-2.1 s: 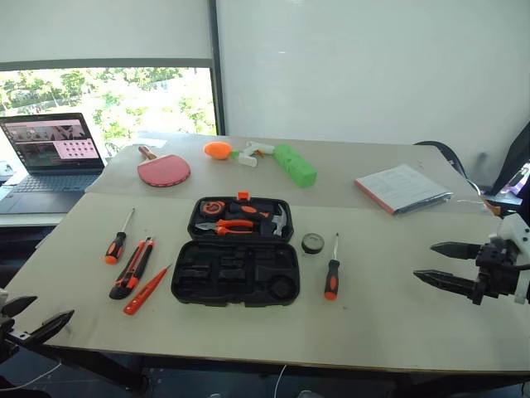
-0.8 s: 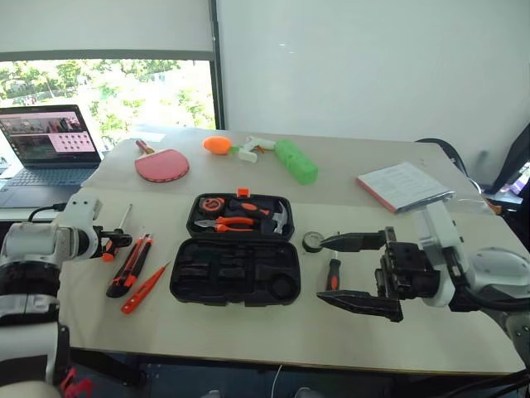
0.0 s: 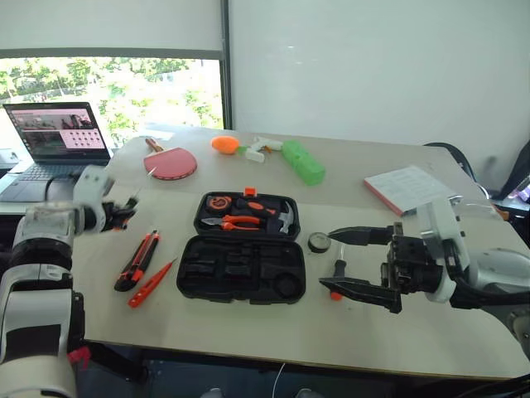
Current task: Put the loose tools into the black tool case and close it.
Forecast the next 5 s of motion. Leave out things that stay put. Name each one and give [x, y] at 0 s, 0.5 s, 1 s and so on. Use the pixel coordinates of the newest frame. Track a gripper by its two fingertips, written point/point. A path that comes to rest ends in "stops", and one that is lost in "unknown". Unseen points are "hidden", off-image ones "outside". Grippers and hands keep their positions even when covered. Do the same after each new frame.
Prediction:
black and orange screwdriver: [128, 207] [190, 216] [223, 245] [227, 244] [228, 245] [229, 246] [230, 247] [228, 247] [226, 248] stops
black and orange screwdriver: [339, 272] [339, 272] [337, 270] [340, 271] [340, 271] [340, 272] [340, 272] [339, 272] [337, 272] [338, 269] [325, 254]
black tape roll: [319, 242] [319, 242] [318, 241] [320, 241] [320, 242] [320, 242] [320, 243] [319, 243] [317, 242] [314, 242] [307, 242]
left gripper: [129, 209]/[136, 211] [183, 215]/[185, 221] [208, 242]/[208, 251] [211, 238]/[212, 257] [216, 239]/[217, 255] [224, 242]/[224, 252] [232, 245]/[230, 250] [240, 228]/[238, 247] [248, 211]/[246, 244] [252, 204]/[249, 242] [242, 208]/[239, 243]
right gripper: [328, 235]/[319, 280] [342, 241]/[330, 281] [353, 245]/[337, 281] [353, 244]/[335, 279] [350, 247]/[332, 281] [348, 248]/[331, 282] [348, 250]/[330, 284] [353, 256]/[329, 277] [357, 262]/[329, 271] [353, 265]/[331, 269] [336, 256]/[327, 264]

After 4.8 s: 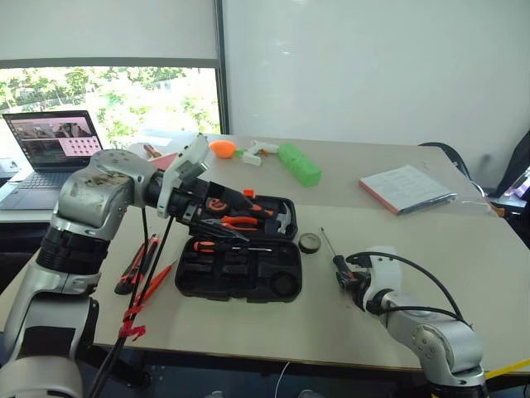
black and orange screwdriver: [226, 248] [218, 249] [218, 248] [221, 247] [222, 246] [221, 246] [218, 247] [218, 247] [215, 248] [222, 247] [221, 246]
black and orange screwdriver: [340, 265] [302, 238] [281, 241] [264, 251] [256, 255] [254, 255] [252, 256] [252, 256] [251, 256] [258, 256] [258, 256]
orange voltage tester pen: [151, 287] [142, 292] [142, 291] [145, 289] [146, 288] [145, 288] [142, 289] [142, 290] [138, 291] [146, 287] [145, 287]
orange and black utility knife: [137, 265] [129, 269] [129, 269] [131, 266] [132, 265] [132, 265] [128, 268] [128, 267] [125, 270] [133, 265] [132, 265]
black tape roll: [310, 243] [302, 242] [303, 241] [305, 241] hidden hidden hidden hidden [300, 239] [306, 240] [306, 240]
left gripper: [253, 204]/[249, 240] [226, 213]/[223, 247] [204, 217]/[202, 251] [183, 219]/[183, 254] [178, 219]/[180, 254] [180, 219]/[182, 254] [181, 219]/[185, 255] [183, 220]/[188, 255] [151, 236]/[165, 265] [75, 271]/[104, 287] [101, 250]/[127, 260]
right gripper: [348, 267]/[338, 273] [317, 239]/[310, 250] [297, 239]/[291, 252] [279, 245]/[275, 261] [264, 243]/[260, 259] [255, 248]/[253, 256] [249, 252]/[248, 257] [247, 252]/[247, 257] [291, 227]/[290, 261] [298, 227]/[298, 270] [294, 235]/[291, 281]

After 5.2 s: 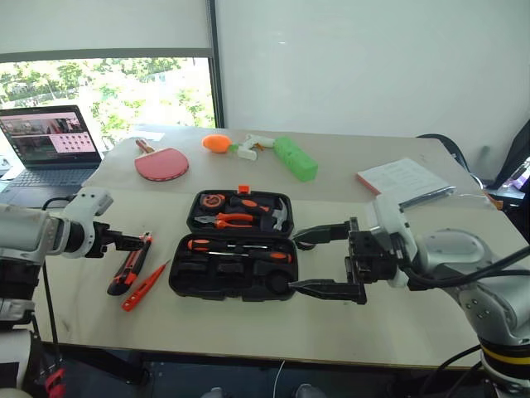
black and orange screwdriver: [220, 245] [223, 245] [223, 245] [223, 245] [224, 245] [225, 245] [228, 245] [228, 245] [231, 244] [229, 244] [225, 245]
orange voltage tester pen: [144, 288] [146, 286] [147, 286] [147, 286] [148, 285] [150, 284] [154, 284] [143, 268] [152, 235] [185, 243] [214, 259]
orange and black utility knife: [130, 265] [133, 264] [134, 263] [134, 263] [135, 262] [136, 262] [138, 262] [134, 259] [135, 255] [133, 256] [130, 257]
black tape roll: [305, 240] [307, 240] [308, 240] [308, 240] [309, 240] [310, 241] [311, 242] [312, 242] [315, 242] [313, 241] [310, 240]
left gripper: [123, 235]/[145, 244] [130, 252]/[155, 263] [134, 271]/[157, 283] [138, 279]/[161, 291] [140, 275]/[162, 287] [132, 285]/[153, 295] [142, 286]/[154, 292] [133, 269]/[142, 275] [141, 238]/[148, 243] [173, 243]/[176, 249] [201, 255]/[200, 262]
right gripper: [292, 238]/[288, 285] [293, 243]/[285, 289] [289, 241]/[278, 286] [286, 242]/[272, 286] [285, 247]/[271, 291] [282, 248]/[268, 292] [279, 249]/[266, 291] [283, 250]/[270, 293] [286, 251]/[274, 295] stops

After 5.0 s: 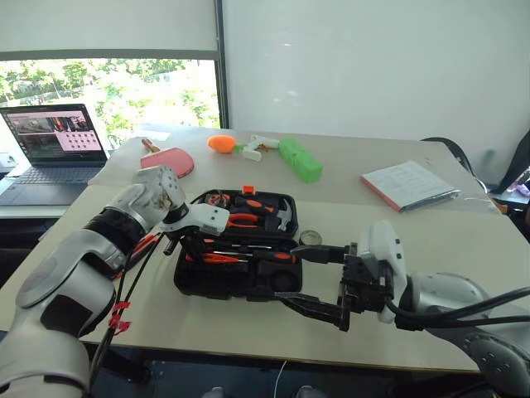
left gripper: [201, 255]/[200, 262] [200, 254]/[198, 261] [195, 256]/[193, 265] [201, 252]/[199, 259] [212, 250]/[209, 255] [211, 256]/[208, 261] [213, 254]/[210, 259] [208, 249]/[205, 254] [145, 257]/[153, 269] [74, 266]/[96, 287] [112, 240]/[132, 259]
right gripper: [290, 251]/[275, 294] [290, 250]/[274, 293] [289, 250]/[273, 293] [287, 251]/[271, 294] [286, 252]/[270, 295] [286, 252]/[270, 295] [286, 252]/[270, 294] [285, 252]/[270, 294] [285, 248]/[273, 289] [284, 243]/[276, 284] [279, 246]/[272, 287]

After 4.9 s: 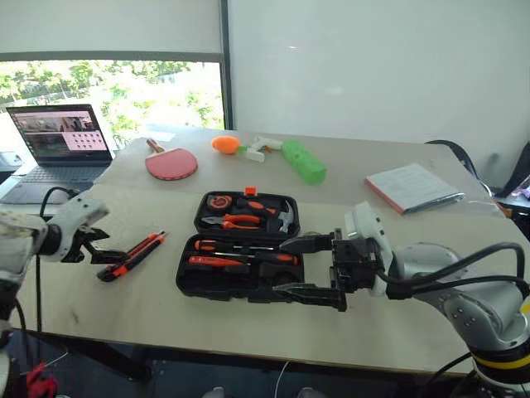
orange and black utility knife: [132, 257] [128, 259] [142, 230] [189, 240] [220, 280] [220, 281] [222, 282] [221, 282] [227, 283] stops
left gripper: [110, 236]/[131, 257] [120, 253]/[137, 265] [140, 229]/[148, 237] [182, 238]/[187, 248] [207, 276]/[209, 289] [220, 261]/[215, 297] [214, 269]/[212, 276] [212, 274]/[210, 280] [222, 276]/[219, 282] [232, 259]/[229, 268] [229, 223]/[228, 244]
right gripper: [279, 246]/[272, 288] [280, 243]/[270, 285] [282, 244]/[272, 285] [284, 248]/[273, 289] [288, 250]/[275, 291] [288, 250]/[275, 290] [288, 250]/[274, 290] [288, 252]/[275, 292] [288, 252]/[275, 293] [298, 258]/[283, 295] [356, 262]/[336, 293]

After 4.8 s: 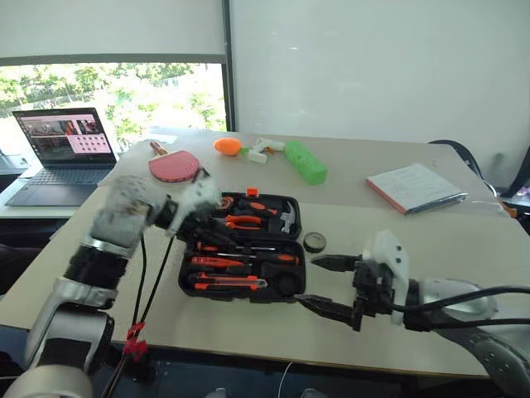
black and orange screwdriver: [229, 247] [224, 248] [223, 247] [222, 247] [220, 247] [222, 246] [222, 246] [222, 246] [224, 246] [228, 248] [231, 266]
black and orange screwdriver: [264, 257] [260, 257] [259, 257] [258, 257] [256, 256] [258, 256] [258, 256] [259, 256] [260, 256] [264, 257] [269, 279]
orange voltage tester pen: [219, 262] [214, 263] [213, 263] [211, 263] [209, 263] [211, 262] [211, 262] [212, 262] [213, 262] [217, 263] [218, 284]
orange and black utility knife: [227, 282] [224, 282] [222, 283] [220, 283] [218, 283] [220, 282] [220, 282] [221, 282] [222, 281] [226, 283] [227, 308]
black tape roll: [314, 242] [309, 241] [309, 240] [311, 242] [303, 247] [280, 270] [281, 278] [282, 282] [283, 282] [288, 283] [293, 311]
black tool case: [243, 249] [239, 250] [239, 249] [238, 249] [235, 249] [237, 248] [237, 248] [237, 248] [239, 248] [243, 249] [247, 270]
left gripper: [238, 233]/[235, 247] [215, 209]/[217, 240] [214, 211]/[217, 245] [214, 212]/[217, 246] [215, 218]/[214, 254] [218, 225]/[215, 264] [218, 226]/[217, 264] [209, 226]/[210, 262] [189, 241]/[189, 258] [183, 253]/[182, 257] [182, 274]/[181, 279]
right gripper: [311, 261]/[293, 297] [425, 263]/[401, 286] [348, 244]/[338, 267] [313, 238]/[309, 255] [303, 245]/[298, 259] [278, 272]/[272, 287] [276, 274]/[273, 299] [290, 251]/[286, 285] [302, 252]/[299, 269] [307, 263]/[307, 267] [313, 287]/[313, 292]

